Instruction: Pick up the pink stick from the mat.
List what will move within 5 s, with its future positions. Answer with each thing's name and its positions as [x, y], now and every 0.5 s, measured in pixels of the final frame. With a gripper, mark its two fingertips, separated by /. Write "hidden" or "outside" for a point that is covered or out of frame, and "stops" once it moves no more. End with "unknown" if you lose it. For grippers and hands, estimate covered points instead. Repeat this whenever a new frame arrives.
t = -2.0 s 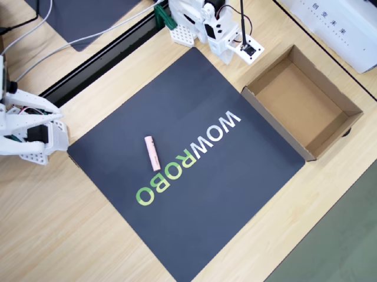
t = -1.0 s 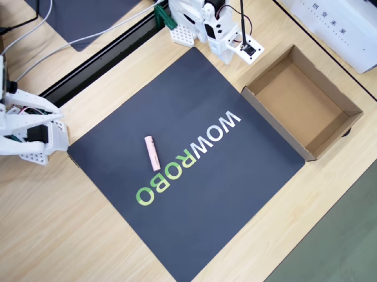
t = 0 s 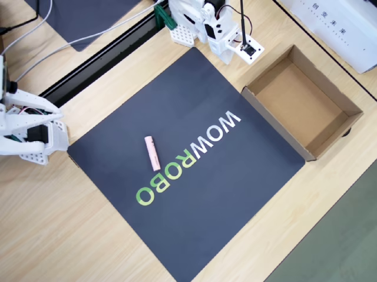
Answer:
gripper: [227, 63]/[227, 63] [227, 63]/[227, 63] [230, 67]/[230, 67] [231, 70]/[231, 70] [227, 82]/[227, 82] [212, 88]/[212, 88] [190, 101]/[190, 101] [172, 115]/[172, 115] [153, 133]/[153, 133] [149, 146]/[165, 151] [145, 157]/[159, 162]

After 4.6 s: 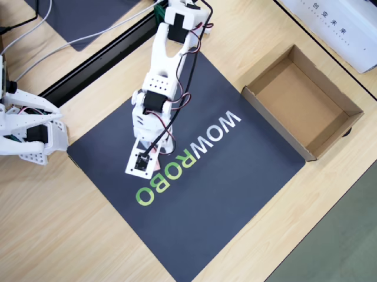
pink stick: [153, 153] [152, 153] [151, 152] [162, 139] [190, 124] [236, 111] [272, 100] [292, 92] [294, 93] [288, 100] [281, 104]
gripper: [149, 150]/[165, 155] [146, 158]/[157, 162] [147, 159]/[152, 160] [152, 151]/[158, 153] [179, 134]/[185, 135] [233, 119]/[239, 119] [280, 108]/[286, 106] [295, 101]/[300, 99] [297, 99]/[304, 95] [297, 99]/[315, 88] [299, 96]/[299, 96]

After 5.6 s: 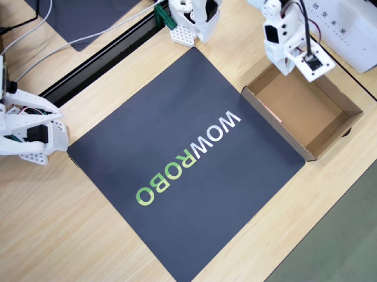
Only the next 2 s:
gripper: [288, 75]/[288, 75] [269, 64]/[269, 64] [246, 62]/[246, 62] [233, 66]/[233, 66] [226, 64]/[226, 64]

